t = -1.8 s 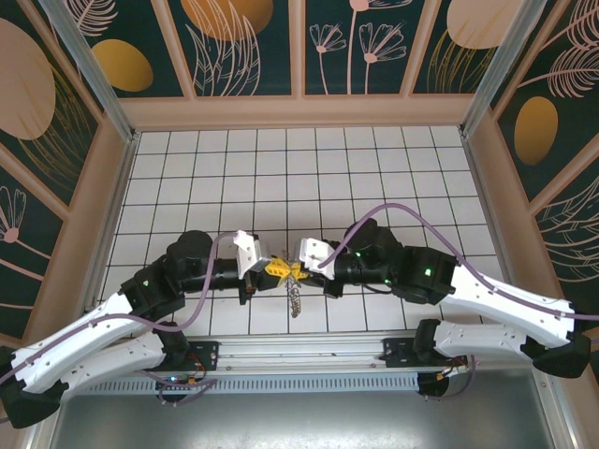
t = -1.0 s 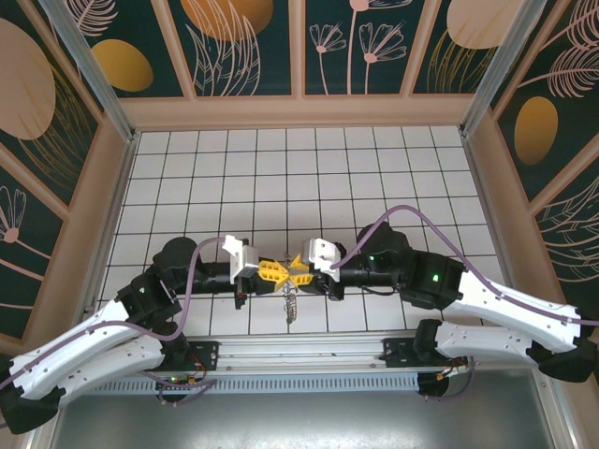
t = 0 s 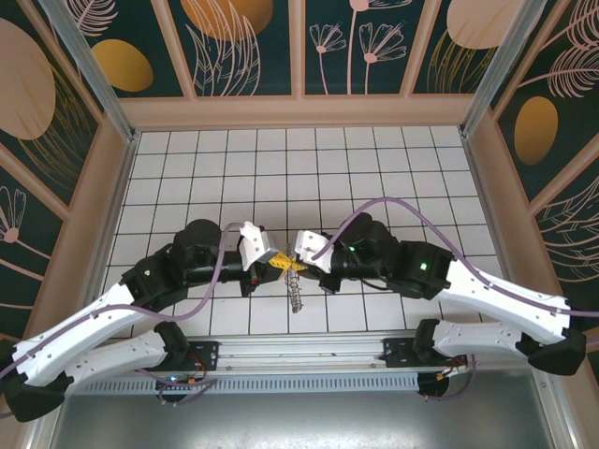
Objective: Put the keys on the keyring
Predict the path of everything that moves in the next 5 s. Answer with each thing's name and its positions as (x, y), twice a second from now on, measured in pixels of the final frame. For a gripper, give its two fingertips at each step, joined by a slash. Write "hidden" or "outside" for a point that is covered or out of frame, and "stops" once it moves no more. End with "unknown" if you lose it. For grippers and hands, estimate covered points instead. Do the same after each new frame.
robot's left gripper: (292, 264)/(292, 264) (289, 269)/(289, 269) (290, 270)/(290, 270) (291, 269)/(291, 269) (288, 270)/(288, 270) (286, 269)/(286, 269) (284, 263)/(284, 263) (285, 259)/(285, 259) (288, 266)/(288, 266) (288, 265)/(288, 265) (287, 243)/(291, 254)
robot's right gripper: (293, 264)/(293, 264) (293, 270)/(294, 267) (291, 274)/(292, 266) (292, 274)/(293, 268) (291, 274)/(292, 267) (289, 273)/(289, 271) (286, 279)/(287, 267) (300, 274)/(303, 258) (291, 273)/(292, 262) (291, 268)/(291, 268) (294, 256)/(294, 256)

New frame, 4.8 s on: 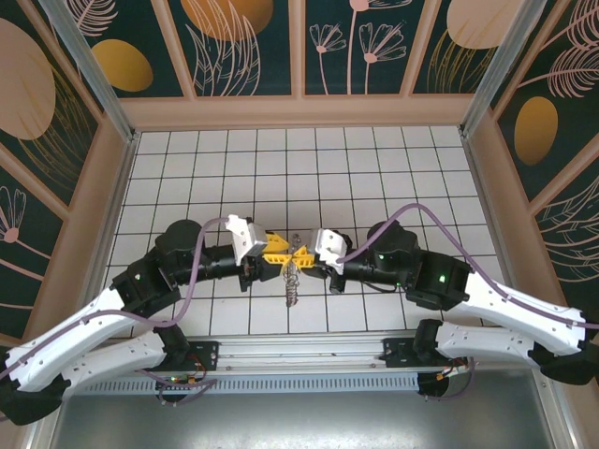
robot's left gripper: (289, 247)/(292, 257) (288, 254)/(290, 260) (288, 266)/(288, 266) (287, 266)/(287, 266) (290, 265)/(290, 266) (291, 261)/(291, 261) (288, 267)/(288, 267) (288, 270)/(288, 270) (288, 258)/(289, 261) (290, 266)/(290, 266) (290, 267)/(290, 267)
robot's right gripper: (295, 259)/(295, 259) (296, 258)/(296, 258) (295, 265)/(295, 265) (292, 268)/(292, 263) (293, 266)/(293, 266) (294, 262)/(294, 262) (291, 270)/(292, 262) (292, 271)/(292, 270) (290, 262)/(290, 262) (295, 267)/(295, 267) (295, 268)/(295, 268)

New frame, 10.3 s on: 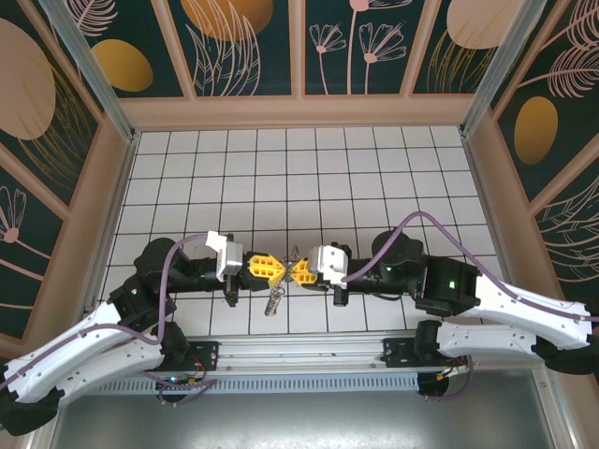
metal plate with keyrings: (282, 283) (265, 272) (277, 279) (294, 287) (291, 285) (288, 284) (293, 276) (290, 276) stops
key with black head: hidden hidden hidden (289, 289) (285, 289) (281, 289) (289, 277) (291, 276) (289, 278) stops
robot's left gripper: (285, 270)/(285, 270) (285, 268)/(285, 268) (283, 268)/(283, 268) (283, 270)/(283, 270) (285, 270)/(285, 270) (285, 268)/(285, 268) (288, 259)/(289, 264) (287, 261)/(288, 267) stops
robot's right gripper: (293, 273)/(293, 273) (287, 268)/(287, 268) (292, 267)/(295, 254) (298, 271)/(300, 258) (290, 277)/(291, 265) (287, 275)/(288, 270) (295, 263)/(295, 263) (297, 264)/(297, 264) (297, 266)/(297, 266) (296, 269)/(296, 269) (297, 273)/(297, 273)

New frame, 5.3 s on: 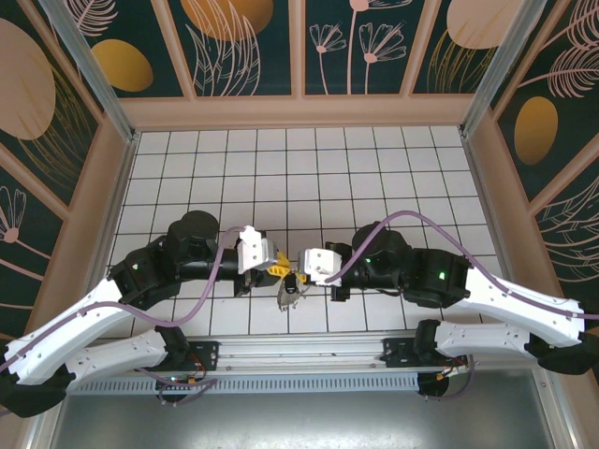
metal plate with keyrings: (293, 283) (291, 283) (287, 285) (284, 277) (285, 271) (284, 272) (282, 273) (283, 272) (283, 273) (286, 280) (287, 285)
robot's left gripper: (290, 265)/(290, 270) (289, 269)/(290, 272) (284, 271)/(284, 271) (285, 261)/(285, 261) (284, 257)/(284, 257) (283, 257)/(283, 257) (281, 258)/(281, 258) (281, 259)/(281, 259) (281, 258)/(281, 258) (284, 265)/(284, 265) (285, 272)/(285, 272)
robot's right gripper: (298, 273)/(298, 273) (294, 271)/(294, 271) (295, 272)/(297, 258) (290, 265)/(292, 258) (284, 262)/(286, 255) (288, 259)/(290, 254) (292, 258)/(292, 257) (290, 258)/(290, 258) (289, 263)/(289, 263) (304, 272)/(307, 261) (291, 279)/(294, 265)

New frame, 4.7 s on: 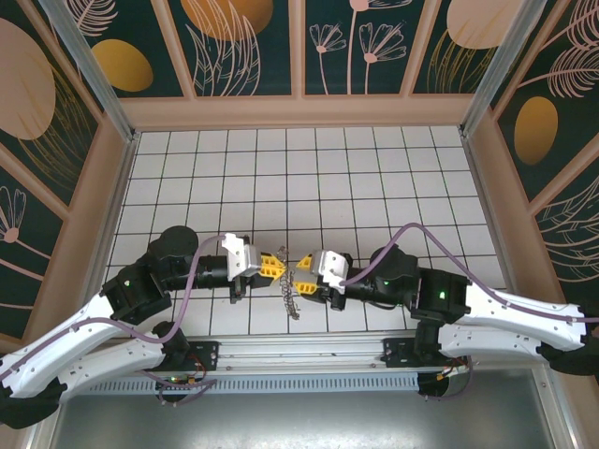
robot's right gripper: (295, 282)/(298, 268) (289, 278)/(290, 268) (288, 273)/(288, 273) (293, 263)/(293, 263) (295, 262)/(295, 262) (294, 268)/(295, 263) (295, 264)/(295, 264) (299, 261)/(299, 261) (296, 260)/(296, 260) (295, 264)/(295, 264) (294, 267)/(295, 264)

